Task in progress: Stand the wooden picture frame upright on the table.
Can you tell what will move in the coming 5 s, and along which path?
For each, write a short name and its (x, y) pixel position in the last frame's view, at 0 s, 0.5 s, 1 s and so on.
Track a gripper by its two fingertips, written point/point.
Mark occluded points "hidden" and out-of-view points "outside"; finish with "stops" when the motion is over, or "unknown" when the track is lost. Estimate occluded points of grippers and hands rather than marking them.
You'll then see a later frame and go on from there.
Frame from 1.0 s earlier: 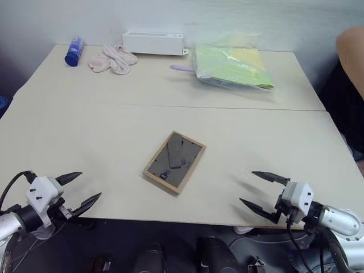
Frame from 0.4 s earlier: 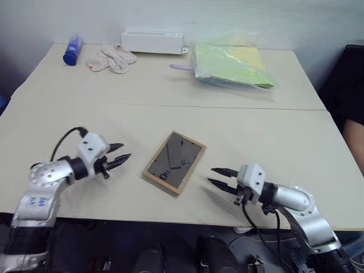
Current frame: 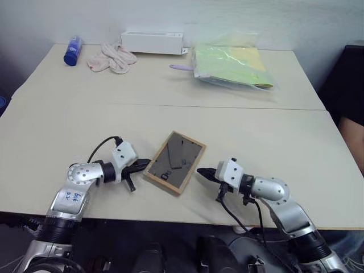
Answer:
wooden picture frame: (175, 162) (182, 162) (182, 162) (181, 158) (180, 152) (182, 148) (180, 152) (178, 155) (179, 152) (178, 150) (177, 147)
left gripper: (151, 160)/(151, 162) (159, 174)/(159, 176) (153, 181)/(154, 180) (163, 175)/(164, 173) (168, 173)/(170, 171) (173, 173)/(176, 171) (171, 174)/(174, 171) (169, 175)/(172, 172) (167, 170)/(170, 165) (153, 162)/(157, 156) (139, 154)/(143, 147)
right gripper: (197, 169)/(197, 171) (201, 160)/(201, 162) (205, 168)/(205, 170) (205, 161)/(204, 167) (206, 150)/(202, 163) (201, 137)/(194, 158) (207, 133)/(201, 158) (213, 129)/(208, 158) (208, 132)/(205, 159) (204, 133)/(201, 153) (200, 134)/(198, 146)

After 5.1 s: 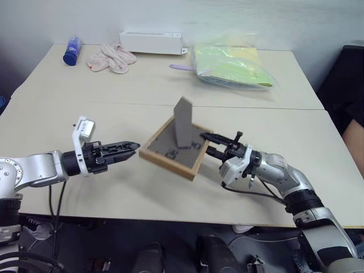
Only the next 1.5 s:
wooden picture frame: (177, 147) (197, 128) (213, 122) (230, 117)
left gripper: (136, 152)/(140, 145) (132, 149)/(137, 152) (133, 147)/(141, 159) (135, 145)/(144, 165)
right gripper: (200, 134)/(197, 145) (216, 130)/(210, 142) (226, 138)/(216, 149) (237, 146)/(222, 155)

